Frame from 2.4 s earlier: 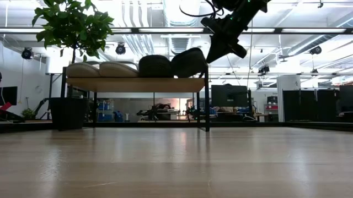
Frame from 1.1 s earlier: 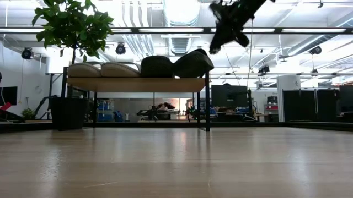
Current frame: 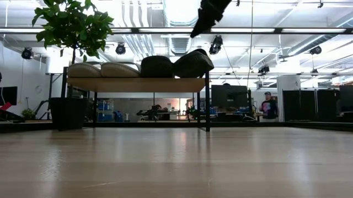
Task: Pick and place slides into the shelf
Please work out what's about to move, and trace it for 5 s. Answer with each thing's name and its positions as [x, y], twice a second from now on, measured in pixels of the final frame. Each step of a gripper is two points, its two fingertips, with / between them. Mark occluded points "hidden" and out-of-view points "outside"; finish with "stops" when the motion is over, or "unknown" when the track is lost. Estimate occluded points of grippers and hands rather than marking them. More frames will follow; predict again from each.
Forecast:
black slide sandal: [192, 64] [193, 64] [194, 64] [193, 61] [192, 57] [192, 52] [190, 43] [189, 41] [191, 42] [186, 37] [178, 41]
robot's right gripper: [191, 37]/[192, 35] [194, 48]/[193, 44] [197, 54]/[197, 51] [197, 54]/[197, 53] [188, 51]/[189, 51] [190, 46]/[190, 46] [193, 39]/[193, 39] [190, 36]/[190, 36] [193, 40]/[193, 40] [194, 39]/[195, 39] [186, 40]/[186, 40]

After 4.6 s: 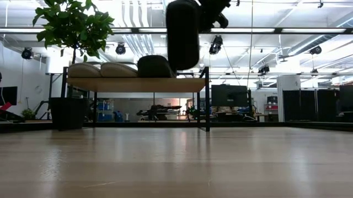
black slide sandal: [183, 35] [177, 43] [189, 46] [188, 51] [187, 46] [185, 45] [181, 51] [186, 51] [187, 59] [188, 62] [188, 62]
robot's right gripper: [191, 35]/[191, 35] [186, 42]/[187, 42] [199, 48]/[199, 48] [198, 54]/[198, 54] [192, 47]/[192, 47] [196, 49]/[196, 49] [191, 61]/[191, 61] [196, 60]/[196, 60] [198, 60]/[200, 61] [195, 46]/[199, 49] [192, 47]/[193, 47]

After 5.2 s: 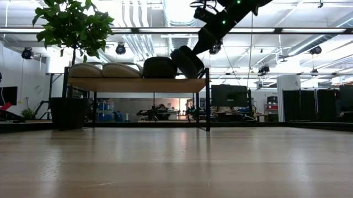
black slide sandal: [188, 62] [188, 62] [189, 62] [191, 60] [192, 57] [193, 58] [195, 57] [194, 59] [190, 60] stops
robot's right gripper: [191, 54]/[193, 53] [193, 53]/[193, 53] [195, 51]/[195, 51] [197, 51]/[197, 51] [197, 54]/[197, 54] [195, 50]/[195, 50] [198, 50]/[198, 50] [192, 50]/[192, 50] [194, 53]/[194, 53] [197, 56]/[197, 56] [195, 53]/[195, 53]

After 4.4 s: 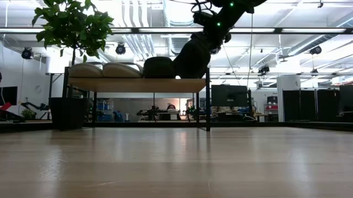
robot's right gripper: [198, 58]/[198, 58] [195, 53]/[195, 53] [197, 57]/[197, 57] [193, 55]/[195, 55] [191, 49]/[196, 48] [173, 34]/[175, 32] [182, 43]/[183, 40] [188, 55]/[188, 54] [190, 35]/[190, 35] [191, 45]/[191, 45] [188, 51]/[188, 51]

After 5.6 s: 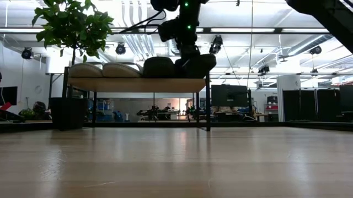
robot's left gripper: outside outside outside outside outside outside [131, 6]/outside [129, 36]/[136, 32] [134, 35]/[141, 31] [140, 10]/[147, 4] outside
robot's right gripper: [182, 60]/[182, 60] [183, 56]/[183, 56] [180, 58]/[180, 58] [176, 58]/[177, 57] [177, 39]/[182, 39] [169, 6]/[169, 7] [176, 8]/[176, 9] [186, 20]/[187, 21] [189, 23]/[190, 24] [189, 24]/[190, 24] [179, 13]/[179, 13]

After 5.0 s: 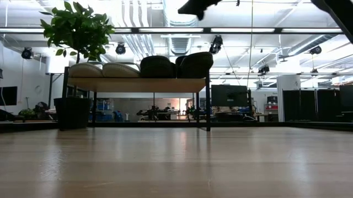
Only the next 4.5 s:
robot's left gripper: outside outside outside outside [126, 17]/[126, 10] [111, 20]/[107, 22] [94, 28]/[91, 35] [85, 23]/[84, 27] [97, 36]/[94, 48] [93, 38]/[92, 51]
robot's right gripper: [179, 13]/[179, 13] [149, 18]/[149, 18] [129, 8]/[129, 8] [156, 14]/[156, 14] [179, 7]/[179, 7] [181, 20]/[181, 20] [181, 20]/[181, 20] [194, 29]/[194, 29] [200, 35]/[200, 35] [201, 35]/[201, 35]

